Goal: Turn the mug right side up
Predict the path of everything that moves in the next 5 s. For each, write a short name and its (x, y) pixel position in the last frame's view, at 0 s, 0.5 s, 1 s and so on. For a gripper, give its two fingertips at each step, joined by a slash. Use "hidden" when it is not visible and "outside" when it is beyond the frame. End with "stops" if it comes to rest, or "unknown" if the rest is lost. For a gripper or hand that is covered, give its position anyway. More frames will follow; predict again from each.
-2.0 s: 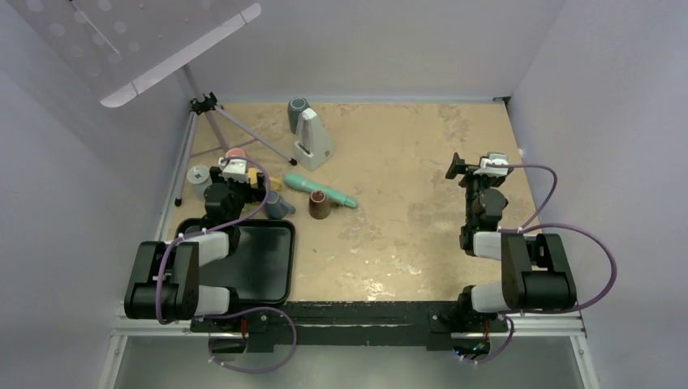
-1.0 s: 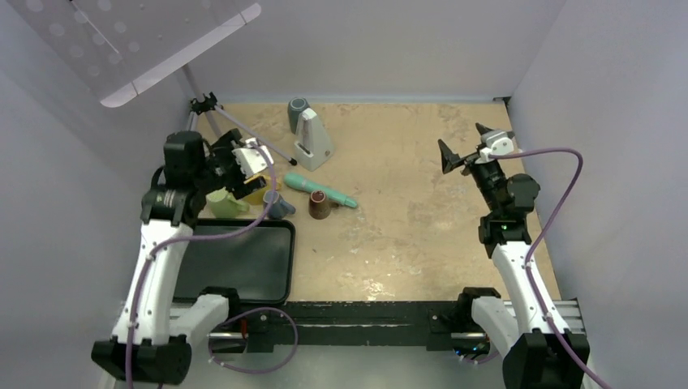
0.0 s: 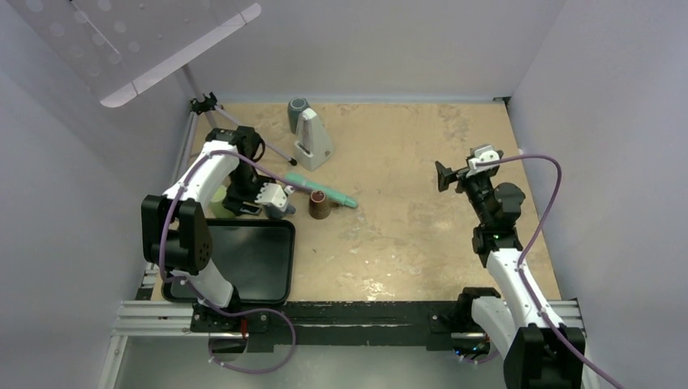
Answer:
light green mug: (224, 203) (224, 203) (224, 203) (224, 203) (226, 202) (227, 202) (225, 198) (226, 197) (228, 196) (231, 196) (255, 183)
robot's left gripper: (250, 198)/(240, 216) (248, 197)/(240, 213) (241, 205)/(240, 207) (242, 201)/(241, 204) (246, 195)/(246, 198) (243, 189)/(244, 192) (241, 179)/(243, 181) (241, 179)/(243, 182) (241, 180)/(243, 182) (244, 179)/(246, 181) (260, 162)/(263, 164)

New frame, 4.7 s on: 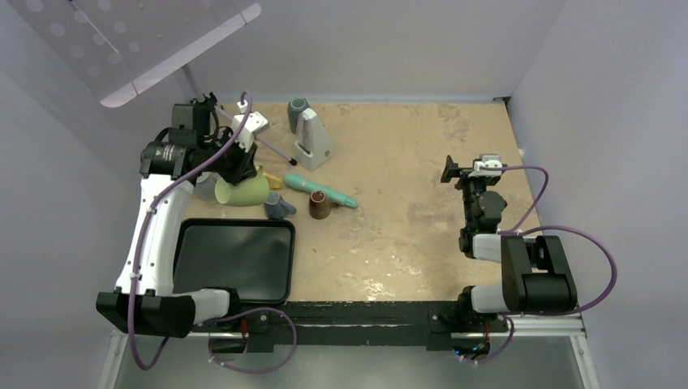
light green mug: (243, 188) (266, 179) (274, 177) (278, 177) (285, 170) (290, 162) (305, 157) (332, 165) (334, 179) (334, 179) hidden
robot's left gripper: (254, 169)/(257, 172) (270, 157)/(272, 159) (277, 155)/(279, 157) (280, 157)/(282, 160) (286, 151)/(288, 154) (293, 136)/(295, 139) (288, 134)/(301, 153) (305, 105)/(321, 124) (317, 159)/(327, 181) (323, 152)/(331, 168) (322, 162)/(323, 164)
robot's right gripper: (449, 155)/(481, 155) (449, 155)/(481, 155) (449, 154)/(482, 154) (403, 124)/(431, 102) (320, 179)/(318, 150) (300, 175)/(297, 161) (312, 161)/(313, 159) (329, 190)/(329, 188) (337, 190)/(336, 188) (332, 187)/(331, 185) (325, 192)/(324, 183)

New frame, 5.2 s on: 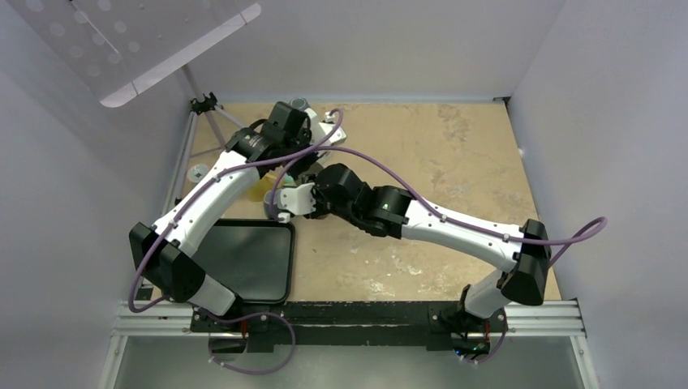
light green mug: hidden (246, 185) (191, 222) (192, 227) (196, 229) (195, 229) (195, 229) hidden hidden (195, 229) (195, 229)
small blue-grey mug: (277, 205) (277, 205) (277, 205) (277, 205) (277, 205) (277, 205) (277, 205) (276, 202) (270, 182) (269, 163) (302, 150)
robot's left gripper: (307, 166)/(308, 168) (242, 171)/(244, 172) (178, 215)/(180, 215) (180, 221)/(182, 221) (181, 220)/(187, 221) (173, 202)/(191, 207) (280, 196)/(282, 217) (294, 192)/(293, 211) (288, 206)/(288, 209) (281, 143)/(283, 146) (314, 126)/(315, 127)
robot's right gripper: (323, 188)/(322, 172) (321, 199)/(327, 164) (327, 186)/(339, 149) (327, 184)/(339, 147) (328, 180)/(344, 142) (329, 178)/(344, 140) (366, 160)/(391, 130) (376, 174)/(403, 147) (379, 174)/(407, 148) (349, 173)/(369, 149) (325, 158)/(334, 142)

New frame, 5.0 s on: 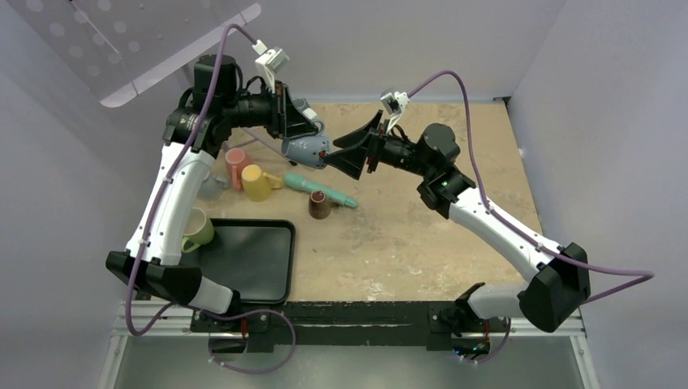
small blue-grey mug: (305, 149) (318, 132) hidden hidden hidden hidden hidden hidden hidden (258, 215) (239, 223)
robot's left gripper: (316, 126)/(318, 127) (328, 112)/(330, 113) (305, 118)/(324, 131) (317, 167)/(329, 189) (318, 202)/(327, 225) (319, 217)/(322, 222) (319, 231)/(320, 233) (315, 232)/(316, 234) (310, 232)/(312, 234) (265, 206)/(267, 208) (222, 224)/(225, 225)
robot's right gripper: (324, 158)/(333, 142) (318, 145)/(318, 144) (328, 172)/(330, 169) (334, 224)/(333, 221) (326, 236)/(325, 233) (321, 238)/(320, 235) (319, 250)/(318, 246) (320, 252)/(317, 240) (328, 250)/(329, 233) (341, 222)/(350, 206) (339, 220)/(349, 205)

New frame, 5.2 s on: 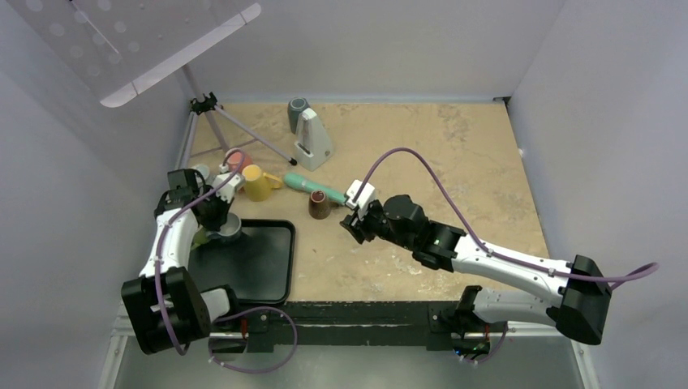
small brown mug: (319, 204) (319, 204) (319, 204) (318, 205) (312, 209) (303, 217) (302, 216) (310, 192) (330, 167) (340, 156) (358, 158)
robot's left gripper: (224, 219)/(225, 221) (224, 212)/(236, 223) (277, 182)/(287, 210) (332, 182)/(334, 208) (324, 202)/(323, 216) (317, 210)/(313, 228) (318, 218)/(316, 224) (330, 198)/(330, 199) (352, 148)/(353, 149) (363, 140)/(364, 140) (327, 127)/(342, 138)
robot's right gripper: (341, 222)/(350, 207) (340, 220)/(350, 205) (362, 198)/(377, 186) (375, 199)/(392, 191) (383, 198)/(400, 191) (382, 199)/(399, 192) (383, 200)/(400, 193) (379, 202)/(398, 193) (354, 183)/(368, 176) (339, 165)/(341, 163) (356, 162)/(358, 161)

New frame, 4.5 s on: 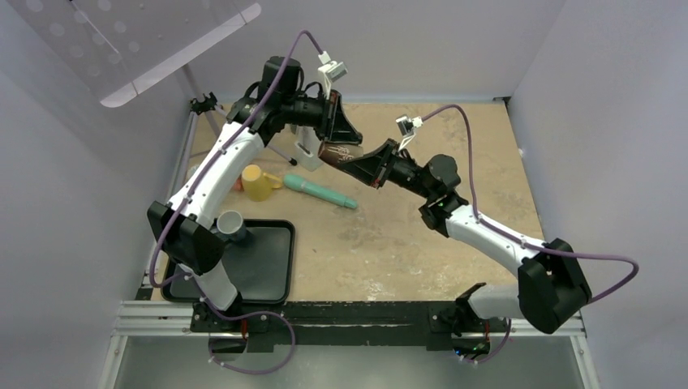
small brown mug: (340, 155) (360, 158) hidden hidden hidden (316, 219) (282, 221) (266, 233) stops
robot's left gripper: (363, 140)/(363, 140) (325, 127)/(340, 138) (339, 165)/(353, 186) (337, 207)/(347, 228) (336, 227)/(337, 229) (328, 216)/(329, 218) (279, 210)/(280, 212) (263, 230)/(264, 232) (265, 221)/(268, 228) (269, 180)/(277, 200) (278, 169)/(280, 189)
robot's right gripper: (339, 164)/(340, 163) (355, 169)/(357, 167) (355, 232)/(355, 230) (344, 242)/(343, 240) (339, 243)/(338, 240) (338, 243)/(336, 221) (331, 241)/(334, 216) (328, 244)/(331, 219) (327, 245)/(331, 220) (332, 240)/(338, 215) (339, 233)/(347, 210)

